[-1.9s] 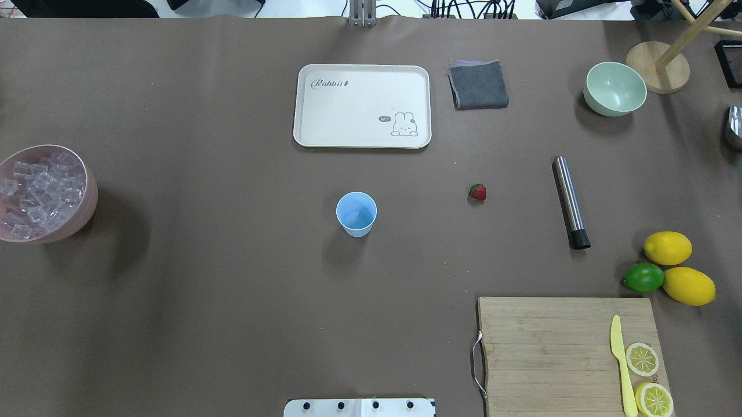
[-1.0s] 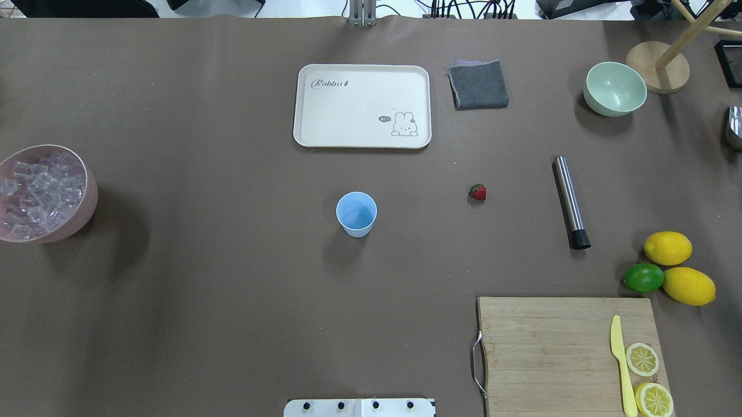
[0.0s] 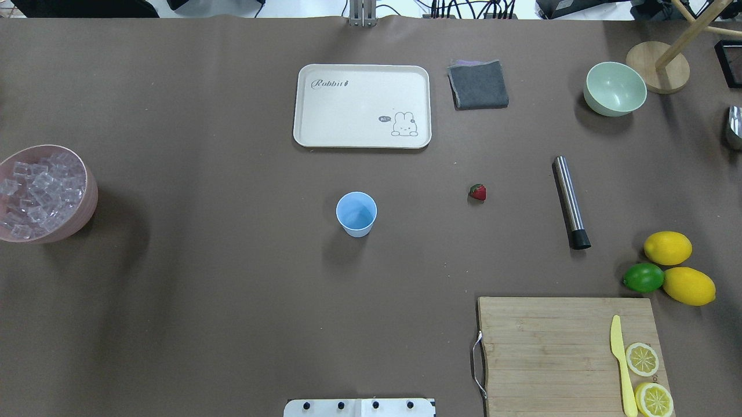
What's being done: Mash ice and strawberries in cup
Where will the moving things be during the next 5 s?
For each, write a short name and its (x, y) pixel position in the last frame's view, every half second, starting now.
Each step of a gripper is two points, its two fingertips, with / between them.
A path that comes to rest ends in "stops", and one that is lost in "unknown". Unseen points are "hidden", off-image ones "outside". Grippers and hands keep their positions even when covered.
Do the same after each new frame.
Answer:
robot's left gripper: outside outside outside outside/(20, 139) outside/(34, 188) (2, 193)/(42, 200) (18, 200)/(49, 207) (25, 204)/(50, 209) (27, 205)/(49, 210) (29, 208)/(49, 212) (35, 208)/(47, 211)

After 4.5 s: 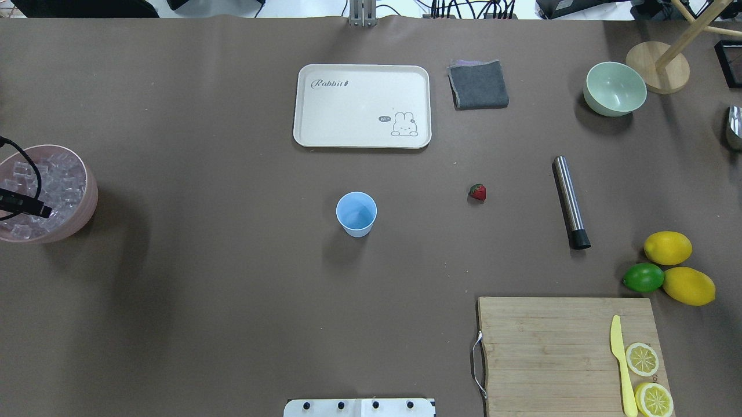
clear ice cube: (48, 214) (46, 214) (53, 200) (72, 151) (164, 139) (261, 160) (339, 188) (347, 207) (351, 220) stops
robot's left gripper: (29, 208)/(49, 212) (35, 208)/(47, 211) (43, 196)/(54, 198) (65, 145)/(76, 146) (150, 130)/(162, 128) (269, 159)/(281, 156) (331, 184)/(344, 180) (352, 205)/(366, 200) (339, 208)/(374, 197) (296, 206)/(337, 197) (173, 185)/(218, 190)

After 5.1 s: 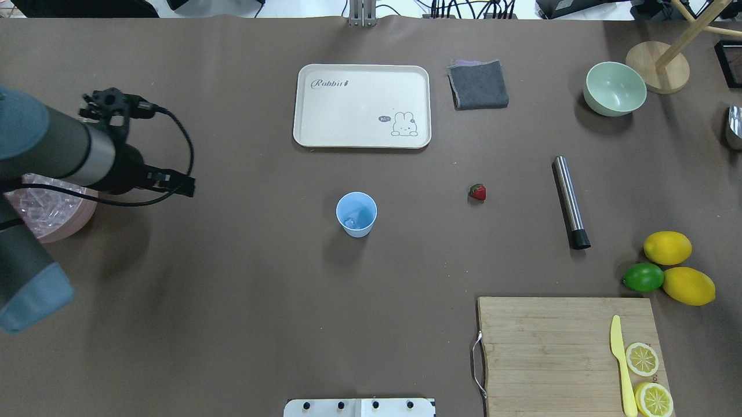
robot's left gripper: (152, 183)/(197, 190) (28, 166)/(72, 185) (11, 155)/(53, 173) (18, 161)/(57, 176) (20, 165)/(57, 178) (25, 170)/(63, 177) (22, 176)/(59, 182) (25, 177)/(58, 182) (30, 177)/(59, 182) (38, 177)/(58, 181) (47, 180)/(60, 183)

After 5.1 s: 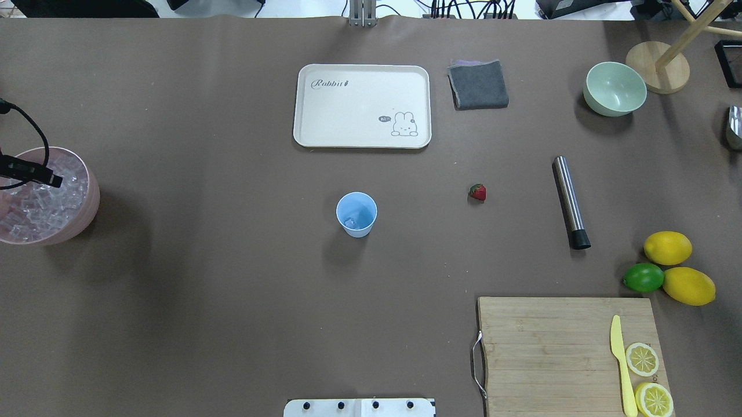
clear ice cube: (50, 185) (57, 156) (138, 141) (230, 162) (321, 191) (348, 207) (355, 212) (359, 216) stops
robot's left gripper: (47, 179)/(60, 182) (52, 155)/(65, 156) (137, 137)/(150, 134) (251, 161)/(265, 157) (320, 191)/(335, 185) (341, 211)/(355, 205) (335, 215)/(368, 202) (296, 214)/(343, 207) (193, 195)/(242, 202) (81, 170)/(128, 185) (16, 165)/(60, 184)

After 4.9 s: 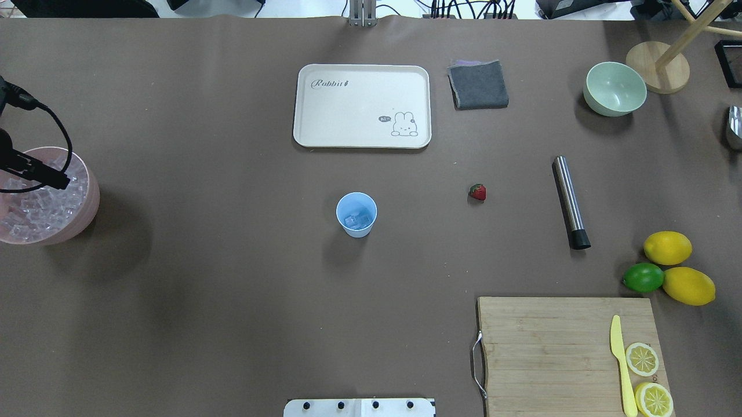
robot's left gripper: (22, 164)/(66, 183) (5, 176)/(48, 194) outside/(44, 197) (7, 206)/(49, 201) (31, 219)/(66, 212) (33, 224)/(64, 217) (36, 228)/(67, 222) (38, 230)/(64, 225) (35, 233)/(60, 228) (40, 234)/(61, 230) (44, 234)/(65, 230)

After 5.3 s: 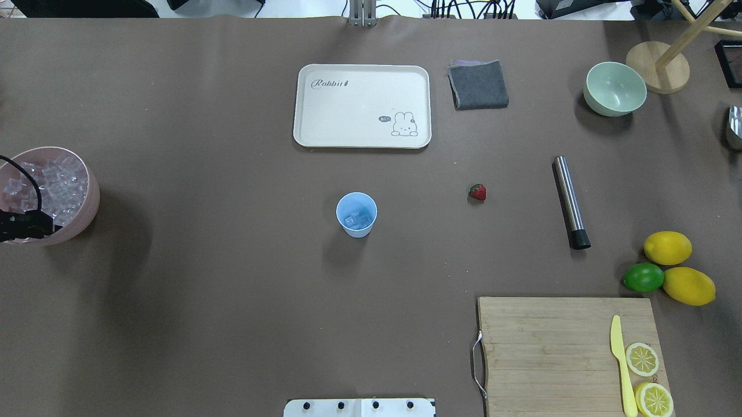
clear ice cube: (53, 227) (49, 222) (49, 195) (115, 160) (227, 158) (326, 172) (357, 188) (359, 206) (358, 213) stops
robot's left gripper: (48, 233)/(64, 231) (51, 231)/(60, 229) (41, 198)/(50, 197) (110, 154)/(118, 152) (228, 151)/(237, 147) (324, 174)/(333, 169) (350, 193)/(360, 188) (342, 202)/(366, 190) (309, 214)/(355, 201) (206, 180)/(259, 181) (71, 154)/(127, 160)

